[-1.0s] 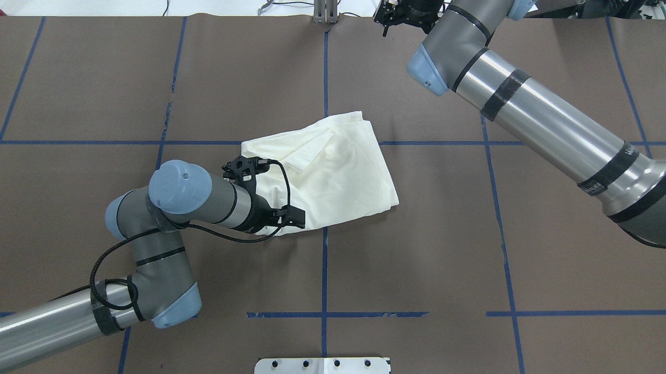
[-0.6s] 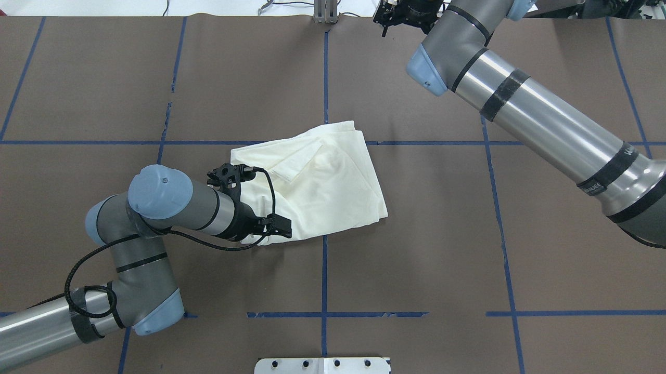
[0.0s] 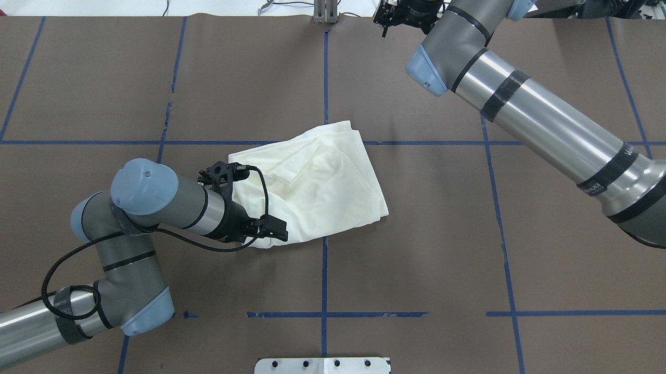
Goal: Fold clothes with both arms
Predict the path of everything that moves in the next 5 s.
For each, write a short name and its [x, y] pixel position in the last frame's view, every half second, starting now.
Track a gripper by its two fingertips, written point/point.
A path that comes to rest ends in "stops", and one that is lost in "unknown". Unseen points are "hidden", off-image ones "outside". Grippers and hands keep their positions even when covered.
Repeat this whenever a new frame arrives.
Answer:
robot's left gripper: [252, 239]/[286, 236] [246, 243]/[280, 241] [235, 252]/[269, 250] [197, 224]/[231, 224] [115, 145]/[151, 152] outside/[25, 103] outside outside outside outside outside
robot's right gripper: [386, 35]/[423, 45] [385, 36]/[423, 46] [384, 34]/[422, 45] [407, 47]/[446, 57] [487, 65]/[528, 67] [606, 98]/[646, 94] outside outside outside stops

